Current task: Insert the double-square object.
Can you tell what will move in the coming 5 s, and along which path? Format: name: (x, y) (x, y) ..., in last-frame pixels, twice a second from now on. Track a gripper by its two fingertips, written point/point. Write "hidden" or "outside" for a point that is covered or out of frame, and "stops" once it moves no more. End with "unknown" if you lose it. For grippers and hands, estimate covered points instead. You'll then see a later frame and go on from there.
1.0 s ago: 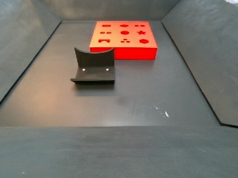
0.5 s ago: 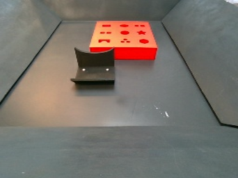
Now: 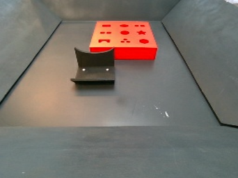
red double-square peg: hidden (110, 0) (107, 6) (107, 12) (107, 14) (104, 14) (103, 14) (104, 15) (105, 17) (105, 19) (102, 26)
robot gripper: outside outside outside (108, 8)/(107, 4) (107, 11)/(107, 8) (103, 11)/(104, 8) (102, 11)/(103, 7) (104, 11)/(104, 8) (105, 13)/(105, 10) (105, 14)/(105, 12) (102, 22)/(103, 18)

